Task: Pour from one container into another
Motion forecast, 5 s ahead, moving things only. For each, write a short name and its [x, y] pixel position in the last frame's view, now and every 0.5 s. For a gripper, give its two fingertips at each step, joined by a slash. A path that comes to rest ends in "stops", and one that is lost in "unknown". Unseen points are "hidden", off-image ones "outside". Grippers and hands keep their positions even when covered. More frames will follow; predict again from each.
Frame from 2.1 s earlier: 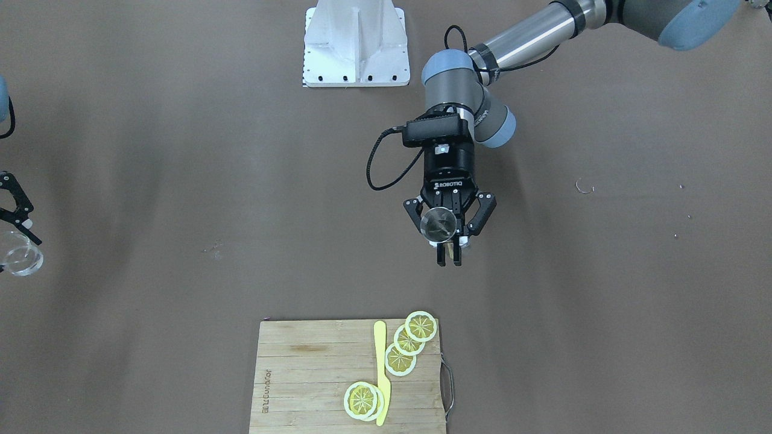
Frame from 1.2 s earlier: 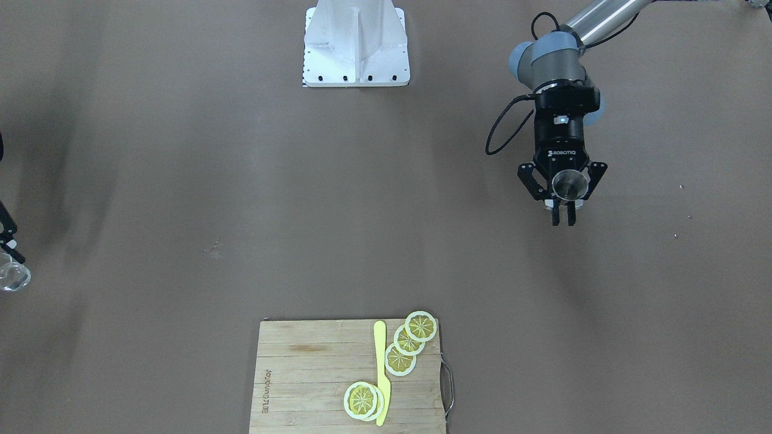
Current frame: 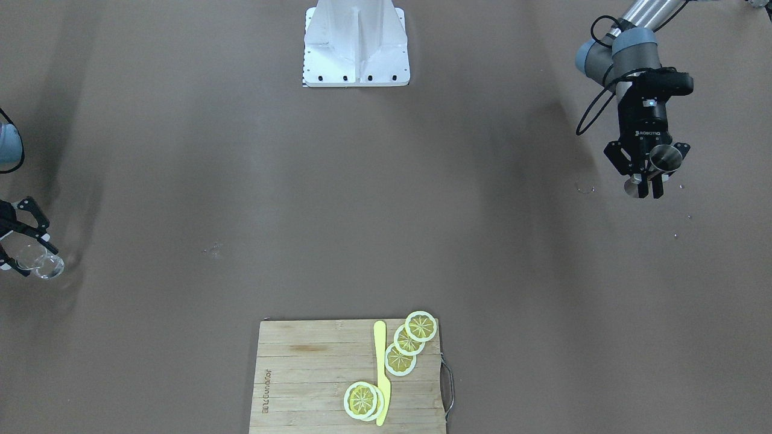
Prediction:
small clear glass cup: [41, 260] [51, 260] [59, 259] [61, 258] [64, 257] [67, 258] [71, 259] stops
steel double-cone jigger: [654, 169] [657, 138] [663, 115] [674, 108] [685, 101] [679, 103] [670, 105] [661, 111] [652, 121] [647, 130] [647, 138]
robot's left gripper: [657, 197]/[645, 196] [656, 164]/[644, 164] [667, 138]/[656, 138] [682, 123]/[671, 123] [689, 125]/[679, 125] [682, 128]/[672, 128] [674, 130]/[664, 130] [662, 137]/[652, 137] [652, 146]/[642, 146] [645, 160]/[636, 160] [647, 164]/[638, 163]
robot's right gripper: [57, 252]/[32, 270] [69, 249]/[44, 268] [74, 250]/[50, 268] [75, 249]/[51, 268] [78, 248]/[54, 267] [81, 244]/[53, 266] [84, 233]/[43, 266] [71, 220]/[33, 255] [20, 215]/outside outside outside

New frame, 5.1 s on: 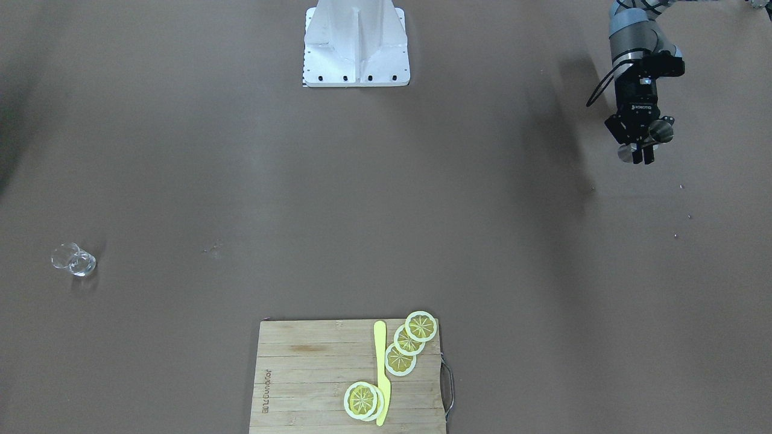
steel double-cone jigger: [647, 140] [648, 141] [650, 142] [649, 145] [645, 149] [640, 154] stops
robot's left gripper: [648, 164]/[639, 163] [650, 165]/[642, 165] [651, 166]/[642, 166] [653, 166]/[644, 166] [657, 165]/[640, 165] [660, 165]/[636, 164] [665, 162]/[631, 162] [668, 158]/[627, 157] [687, 142]/[644, 140] [696, 119]/[648, 117] [671, 116]/[619, 112]

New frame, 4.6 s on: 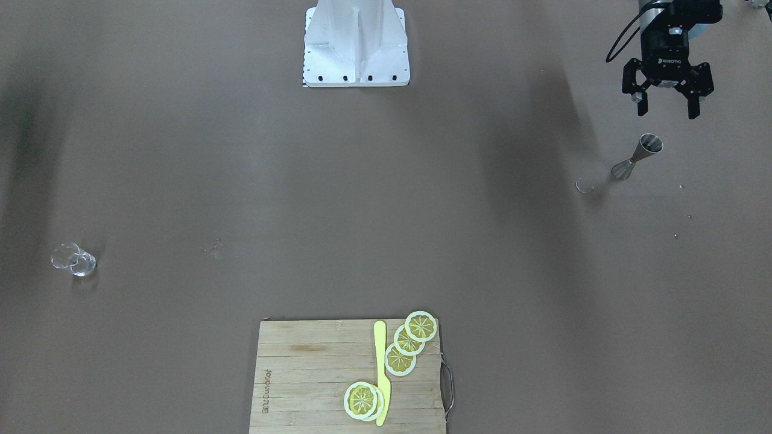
robot's left gripper: [694, 118]/[645, 115] [665, 118]/[612, 114] [625, 139]/[570, 135] [602, 166]/[545, 162] [592, 198]/[531, 193] [583, 228]/[522, 218] [589, 232]/[533, 218] [601, 216]/[550, 202] [644, 212]/[590, 200] [757, 216]/[699, 203] outside

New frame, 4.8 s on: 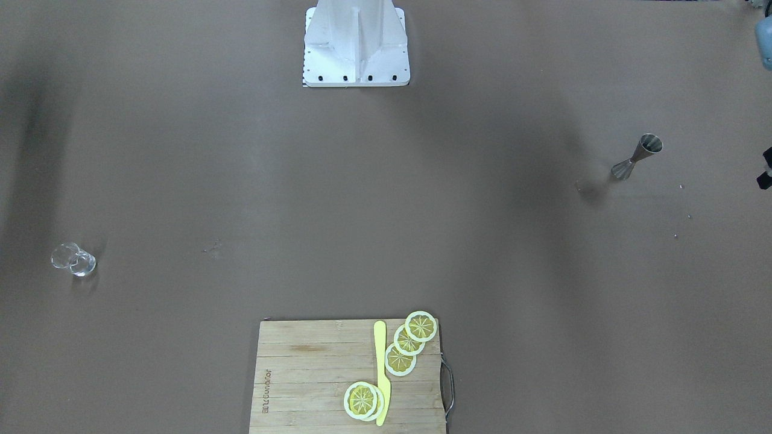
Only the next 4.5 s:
robot's left gripper: outside/[761, 186] outside outside stops

